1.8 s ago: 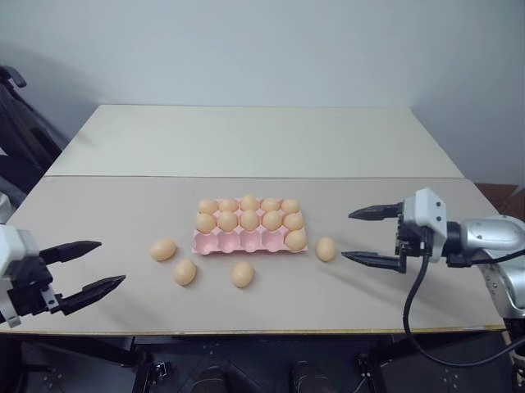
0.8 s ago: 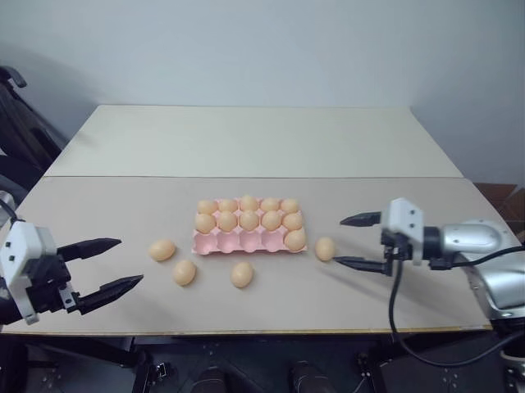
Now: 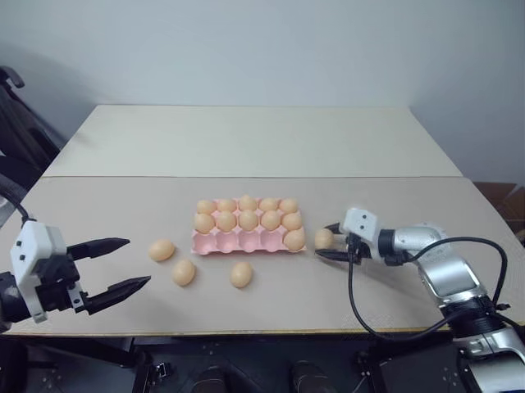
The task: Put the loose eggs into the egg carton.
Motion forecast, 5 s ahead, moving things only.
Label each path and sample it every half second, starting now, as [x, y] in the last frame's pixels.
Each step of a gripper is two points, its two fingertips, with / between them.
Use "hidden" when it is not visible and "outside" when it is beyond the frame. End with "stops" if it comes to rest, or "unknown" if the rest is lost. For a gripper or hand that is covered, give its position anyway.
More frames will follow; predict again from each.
brown egg: [324, 240] [259, 226] [272, 239] [268, 239] [269, 239] [269, 239] hidden [269, 239] hidden hidden hidden
brown egg: [241, 274] [240, 275] [240, 275] [238, 275] [238, 275] [238, 275] [239, 275] [238, 277] [232, 254] [239, 239] [245, 239]
left gripper: [130, 241]/[152, 277] [135, 237]/[155, 273] [135, 237]/[155, 273] [122, 244]/[143, 277] [122, 242]/[142, 275] [128, 242]/[147, 277] [143, 247]/[157, 285] [142, 249]/[156, 288] [141, 247]/[156, 287] [141, 245]/[157, 284] [132, 246]/[148, 283]
right gripper: [322, 229]/[314, 251] [257, 214]/[249, 239] [267, 210]/[259, 243] [341, 222]/[336, 259] [329, 224]/[326, 263] [293, 233]/[292, 273] [232, 246]/[235, 287] [228, 262]/[232, 291] [222, 244]/[224, 269] [226, 221]/[224, 253] [271, 208]/[266, 244]

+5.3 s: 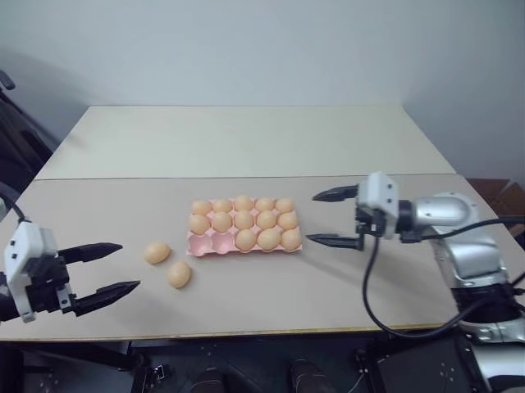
brown egg: [179, 274] [180, 274] [182, 273] [181, 273] [178, 270] [220, 225] [228, 238] stops
brown egg: [157, 252] [158, 252] [160, 251] [161, 251] [161, 251] [165, 249] [163, 250] [163, 250] [165, 249] [165, 249] [167, 238]
left gripper: [123, 246]/[140, 282] [126, 252]/[143, 286] [157, 259]/[173, 293] [180, 262]/[198, 296] [189, 259]/[196, 280] [226, 211]/[237, 234] [218, 210]/[229, 244] [150, 210]/[168, 244] [100, 245]/[124, 278] [127, 228]/[151, 254] [156, 222]/[175, 242]
right gripper: [312, 199]/[305, 236] [344, 205]/[337, 243] [343, 206]/[337, 246] [340, 204]/[334, 244] [340, 204]/[333, 245] [340, 201]/[331, 242] [340, 202]/[331, 243] [340, 203]/[332, 243] [342, 207]/[336, 246] stops

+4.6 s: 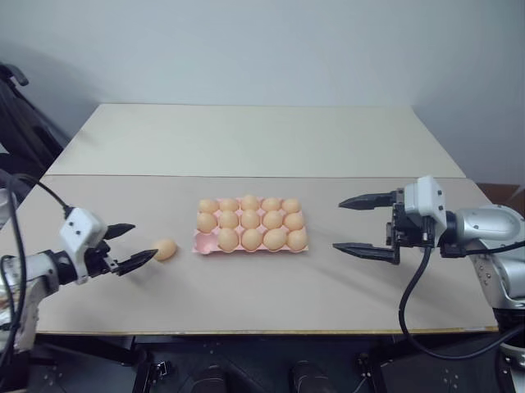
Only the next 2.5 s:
brown egg: [163, 250] [168, 235] [183, 229] [202, 235] [203, 240] [203, 240]
left gripper: [135, 226]/[158, 250] [161, 221]/[179, 239] [190, 219]/[202, 236] [199, 213]/[211, 236] [148, 216]/[165, 249] [109, 235]/[129, 272]

